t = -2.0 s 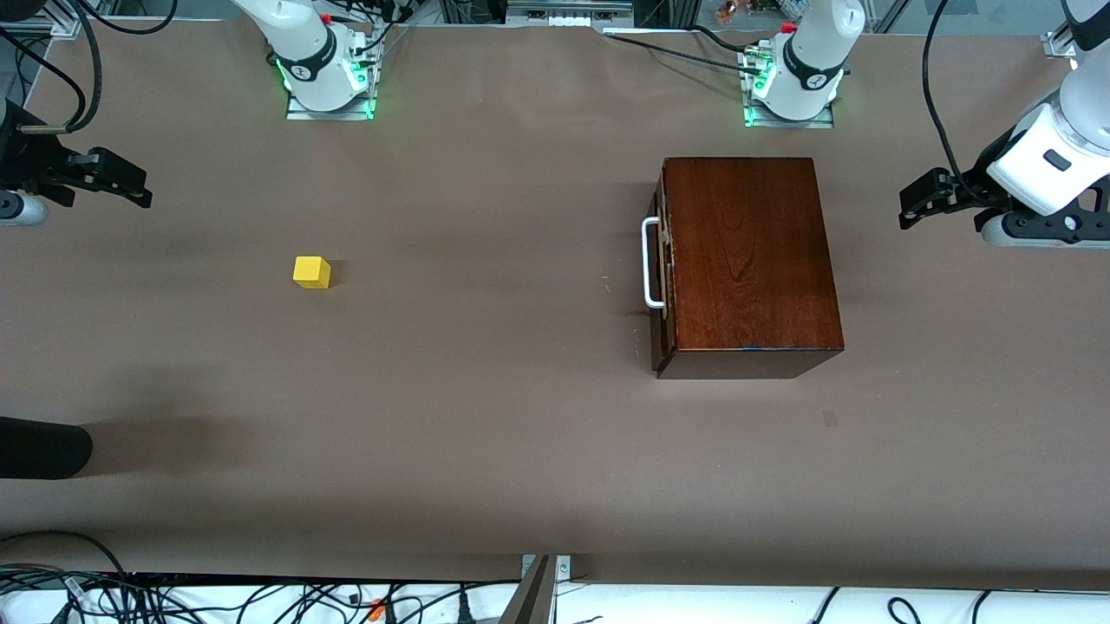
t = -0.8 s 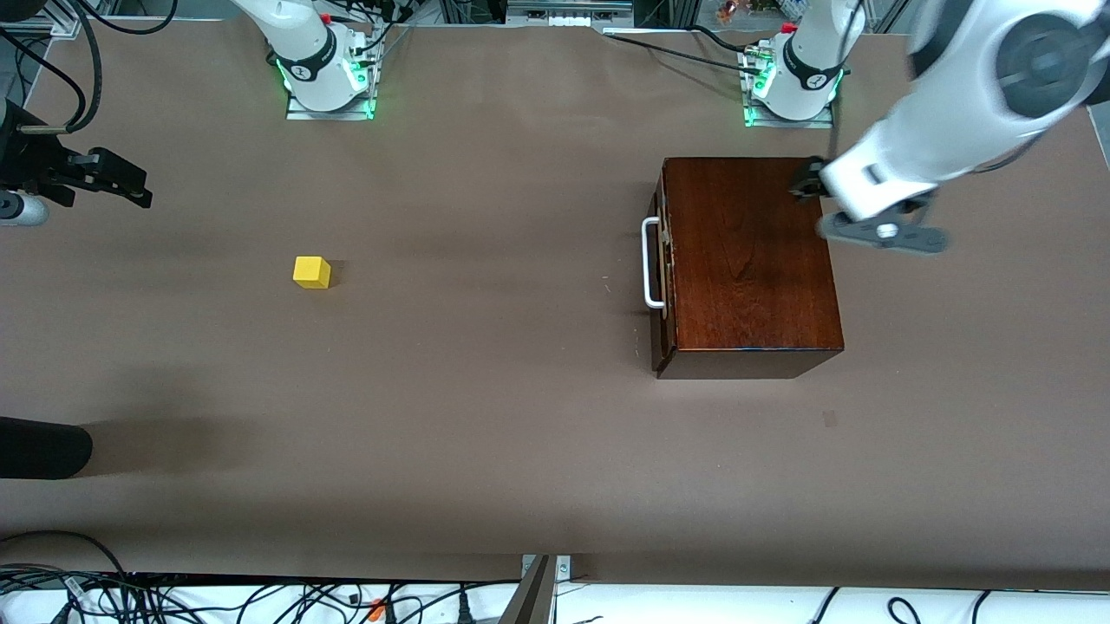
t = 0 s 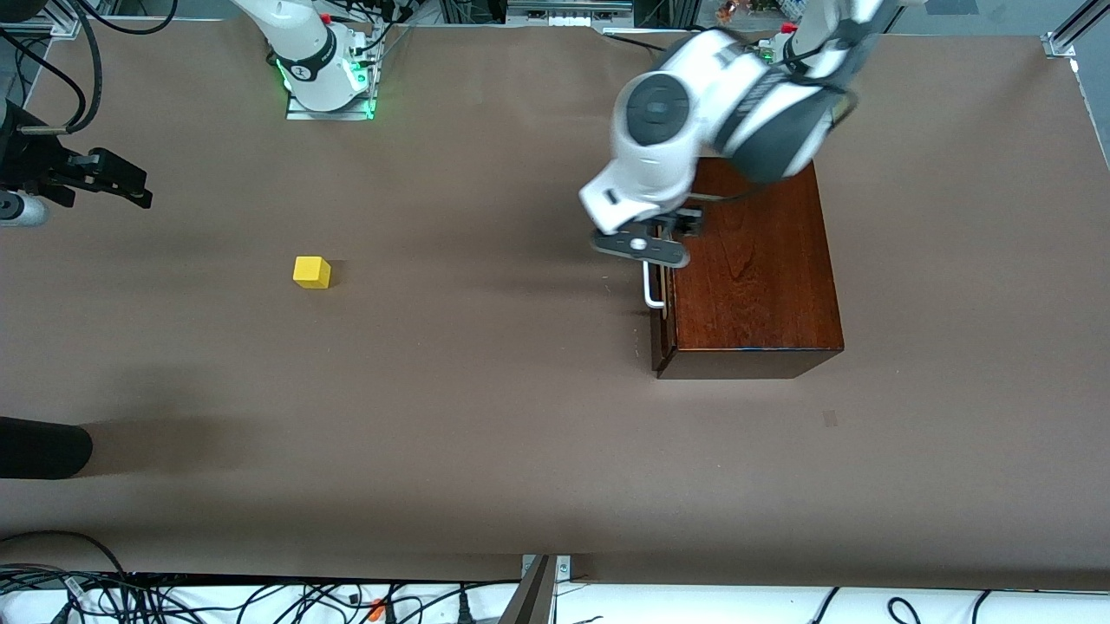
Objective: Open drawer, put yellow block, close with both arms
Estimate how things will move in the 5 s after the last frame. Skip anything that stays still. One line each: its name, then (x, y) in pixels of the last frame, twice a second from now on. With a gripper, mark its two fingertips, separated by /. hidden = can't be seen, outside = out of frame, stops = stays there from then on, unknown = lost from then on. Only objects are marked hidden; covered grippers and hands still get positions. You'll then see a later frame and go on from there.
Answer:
wooden drawer with white handle: (735, 265) (735, 265) (735, 265) (735, 265) (735, 265) (735, 265) (728, 265) (718, 265) (693, 265) (683, 265) (683, 265)
robot's left gripper: (622, 223)/(677, 234) (600, 245)/(648, 250) (609, 255)/(658, 258) (608, 260)/(656, 262) (607, 262)/(654, 263) (603, 264)/(650, 265) (591, 266)/(638, 265) (582, 268)/(630, 266) (555, 268)/(603, 266) (545, 267)/(593, 266) (569, 240)/(622, 237)
robot's right gripper: (75, 200)/(145, 202) (76, 201)/(147, 203) (77, 202)/(147, 203) (77, 202)/(147, 203) (71, 205)/(142, 207) (74, 206)/(144, 207) (73, 206)/(143, 207) (79, 204)/(148, 206) (88, 205)/(157, 205) (92, 205)/(161, 205) (106, 205)/(173, 204)

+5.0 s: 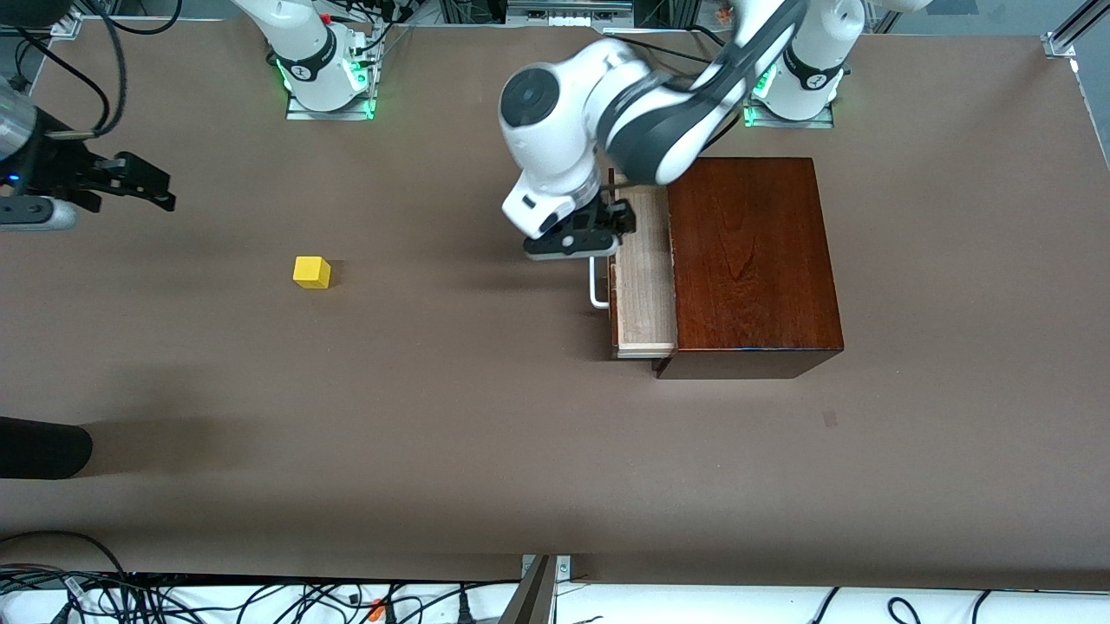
yellow block: (312, 272) (312, 272) (312, 272) (312, 272) (312, 272) (298, 264) (270, 249) (243, 235) (264, 219) (421, 200) (547, 203)
robot's left gripper: (567, 242)/(620, 238) (676, 246)/(739, 249) (785, 236)/(854, 237) (917, 228)/(994, 232) (909, 208)/(983, 213) stops
robot's right gripper: (103, 205)/(171, 205) (183, 170)/(245, 172) (206, 190)/(261, 191) (244, 237)/(292, 236) (270, 264)/(314, 263) (280, 275)/(322, 275) (294, 281)/(319, 280) (252, 269)/(281, 268) (240, 222)/(273, 227) (413, 194)/(439, 213) (537, 194)/(554, 221)

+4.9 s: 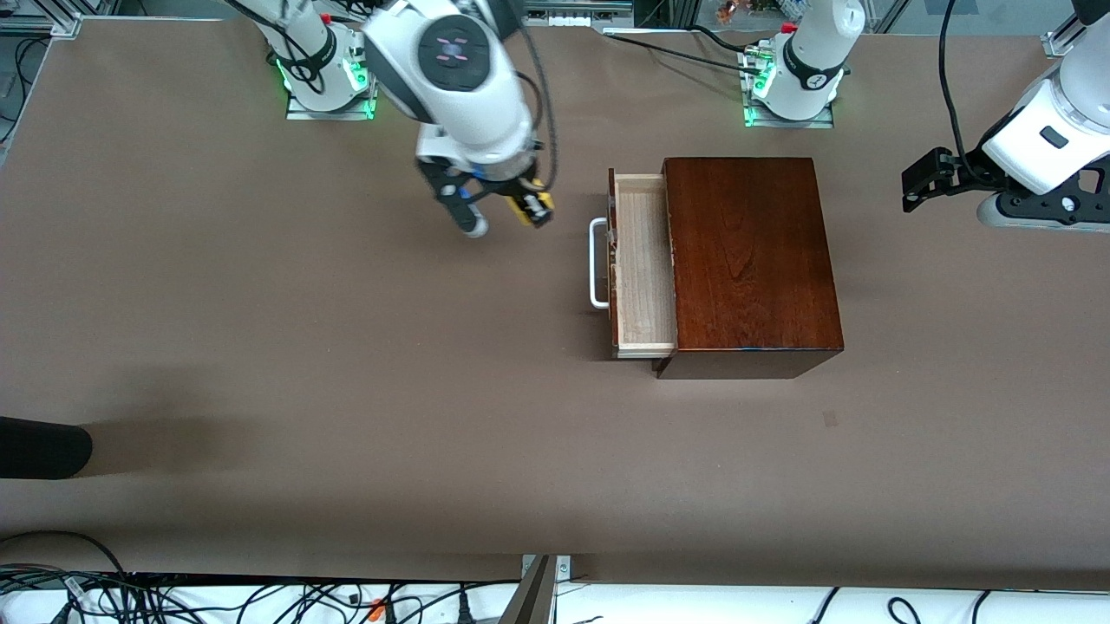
yellow block: (531, 203) (617, 205) (638, 228) (640, 247) stops
robot's left gripper: (907, 205)/(981, 209) (908, 205)/(981, 209) (908, 205)/(981, 209) (907, 204)/(981, 208) (907, 204)/(981, 208) (907, 203)/(980, 207) (891, 179)/(961, 192) (800, 172)/(843, 216) (651, 174)/(672, 228) (583, 213)/(588, 263) (583, 236)/(580, 282)
robot's right gripper: (518, 194)/(537, 219) (607, 192)/(618, 219) (632, 217)/(639, 243) (634, 236)/(639, 262) (633, 230)/(639, 271) (622, 207)/(625, 259) (515, 197)/(538, 251) (352, 208)/(400, 247) (176, 212)/(238, 230) (77, 220)/(145, 223) (73, 219)/(142, 222)

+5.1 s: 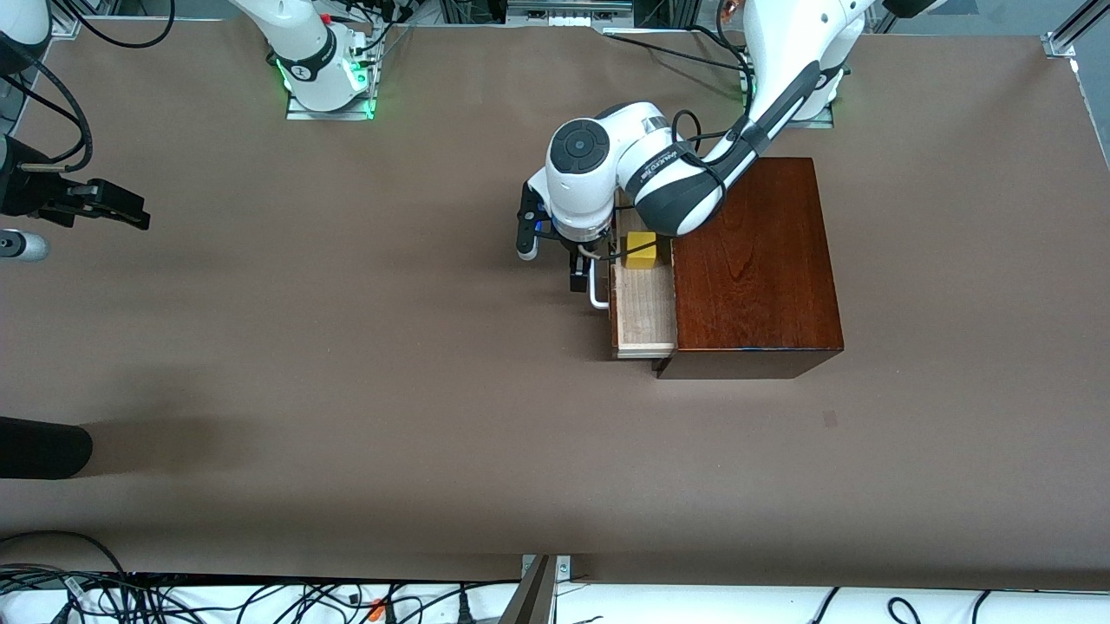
yellow block: (642, 250) (649, 250) (664, 250) hidden hidden hidden hidden hidden hidden hidden hidden
wooden drawer with white handle: (683, 265) (692, 265) (716, 265) (733, 265) stops
robot's left gripper: (584, 239)/(581, 284) (592, 241)/(588, 286) (618, 240)/(616, 287) (639, 248)/(639, 296) (637, 249)/(638, 297) (616, 222)/(635, 273) (721, 225)/(770, 269) (857, 236)/(931, 259) (908, 238)/(982, 241) (931, 239)/(1002, 237) (932, 234)/(1003, 233)

